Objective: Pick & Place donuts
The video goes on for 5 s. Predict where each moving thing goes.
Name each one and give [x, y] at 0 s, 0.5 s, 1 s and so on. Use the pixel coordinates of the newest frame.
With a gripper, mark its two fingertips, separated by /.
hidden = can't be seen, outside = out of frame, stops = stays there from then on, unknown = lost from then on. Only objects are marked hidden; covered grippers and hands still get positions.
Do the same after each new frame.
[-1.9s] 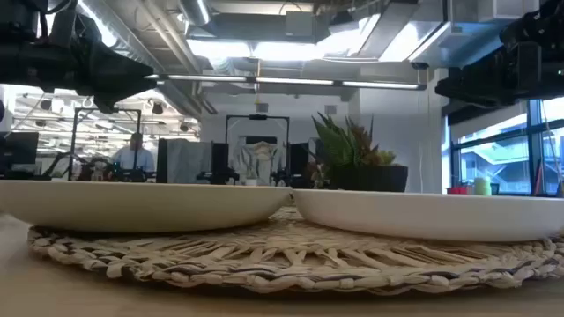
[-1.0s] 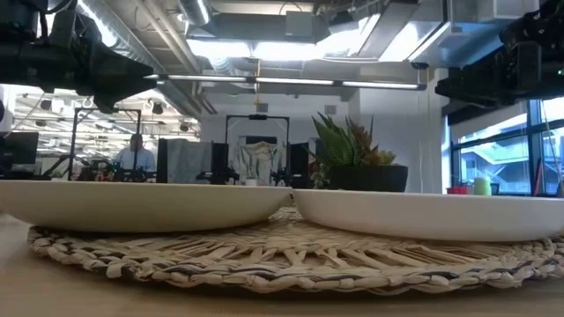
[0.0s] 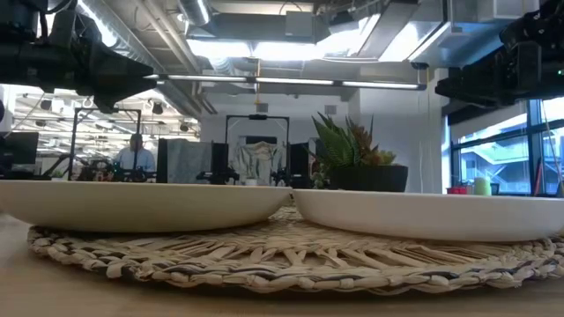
robot's left gripper: [156, 86]/[153, 75] [156, 86]/[153, 76] [156, 86]/[153, 75] [156, 86]/[153, 75] [156, 89]/[156, 80] [149, 120]/[151, 116] [160, 139]/[165, 136] [161, 168]/[170, 165] [152, 188]/[161, 188] [151, 196]/[157, 196] [175, 180]/[176, 180]
robot's right gripper: [436, 90]/[435, 94] [436, 90]/[435, 94] [436, 89]/[435, 94] [436, 86]/[435, 97] [436, 87]/[435, 98] [437, 96]/[443, 106] stops

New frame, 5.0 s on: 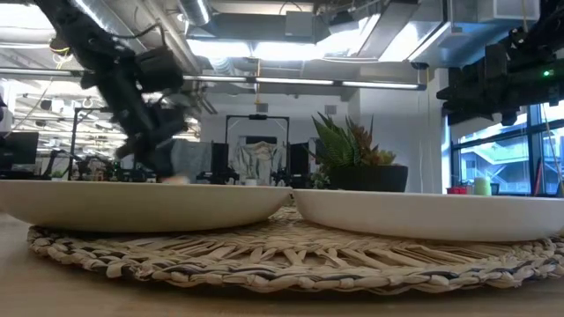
orange glazed donut: [175, 183] [184, 161] [192, 139] [172, 166] [156, 188] [163, 189] [169, 191] stops
robot's left gripper: [175, 180]/[176, 180] [199, 143]/[199, 142] [197, 146]/[196, 145] [172, 191]/[171, 190] [163, 202]/[162, 202] [169, 200]/[167, 199] [182, 186]/[178, 183] [180, 173]/[174, 166] [53, 169]/[61, 171] [30, 189]/[42, 193] [44, 195]/[56, 198]

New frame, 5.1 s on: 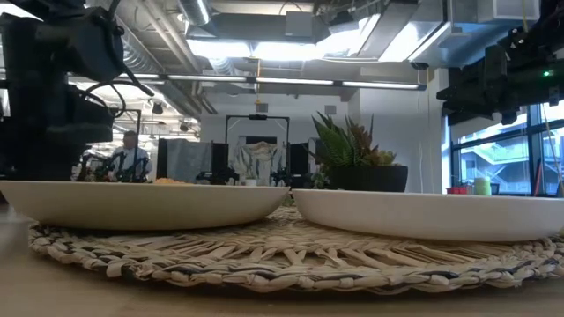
orange glazed donut: [171, 189] [171, 189] [171, 189] [169, 184] [175, 179] [189, 186] [188, 191] stops
purple frosted donut: hidden [89, 176] [133, 150] [134, 164] [121, 181] [132, 174] [130, 172] hidden hidden hidden hidden
robot's left gripper: [45, 194]/[57, 197] [52, 193]/[54, 194] [174, 112]/[174, 111] [129, 179]/[129, 179] [136, 180]/[136, 180] [144, 167]/[144, 167] [139, 172]/[138, 172] [138, 197]/[138, 197] [140, 196]/[137, 197] [139, 197]/[132, 198] [145, 180]/[133, 178]

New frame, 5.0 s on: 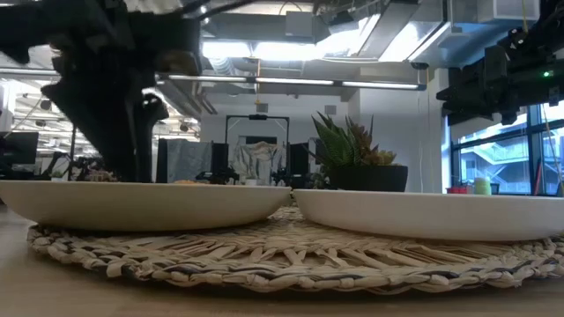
chocolate frosted donut: hidden hidden hidden hidden hidden hidden [195, 153] [180, 161] hidden hidden hidden
robot's left gripper: [145, 180]/[133, 178] [215, 120]/[218, 118] [258, 155]/[265, 154] [251, 194]/[258, 196] [252, 202]/[259, 202] [256, 185]/[258, 185] [214, 156]/[214, 156] [185, 153]/[185, 153] [176, 156]/[176, 155] [166, 189]/[166, 189] [163, 190]/[163, 190]

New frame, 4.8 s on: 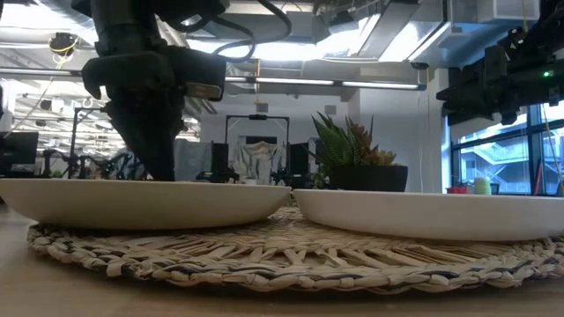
orange glazed donut: hidden hidden [186, 191] [186, 191] [186, 191] [186, 191] [186, 191] [186, 191] [186, 191] [177, 191] [172, 191]
mint green frosted donut: hidden hidden hidden hidden hidden hidden hidden hidden hidden [522, 189] [434, 116]
cream plate: [142, 204] [142, 205] [141, 206] [141, 206] [141, 206] [141, 206] [141, 206] [141, 206] [141, 206] [128, 205] [121, 205]
white plate: [435, 215] [435, 215] [435, 215] [435, 215] [435, 215] [435, 215] [435, 215] [435, 215] [435, 215] [423, 216] [419, 216]
robot's left gripper: [168, 189]/[168, 189] [163, 191]/[161, 190] [165, 191]/[161, 189] [220, 129]/[219, 128] [275, 63]/[270, 53] [273, 80]/[272, 74] [264, 96]/[269, 89] [281, 57]/[282, 41] [277, 53]/[275, 34] [273, 49]/[270, 28] [273, 49]/[270, 28]
robot's right gripper: [436, 100]/[443, 108] [436, 100]/[443, 108] [436, 100]/[443, 108] [436, 61]/[436, 69] [416, 69]/[416, 76] [419, 124]/[419, 126] [442, 142]/[437, 146] [523, 181]/[510, 189] [552, 225]/[540, 225] [528, 209]/[526, 209] [437, 119]/[437, 120]

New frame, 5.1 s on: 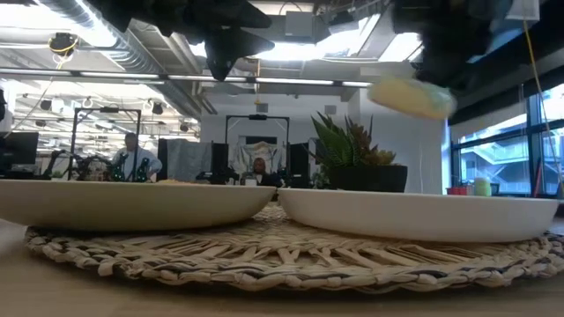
mint green frosted donut: [412, 98] [389, 180] [386, 187] [384, 195] stops
robot's left gripper: [273, 49]/[270, 28] [271, 53]/[268, 32] [270, 54]/[267, 33] [254, 60]/[248, 37] [237, 77]/[233, 54] [252, 54]/[248, 29] [250, 59]/[245, 37] [248, 63]/[242, 41] stops
robot's right gripper: [408, 109]/[408, 110] [390, 188]/[391, 188] [391, 206]/[392, 207] [387, 173]/[390, 179] [427, 128]/[431, 132] [414, 138]/[427, 136] [402, 165]/[414, 163] [406, 195]/[418, 192] [414, 204]/[416, 203] [416, 166]/[416, 166] [433, 101]/[433, 101]

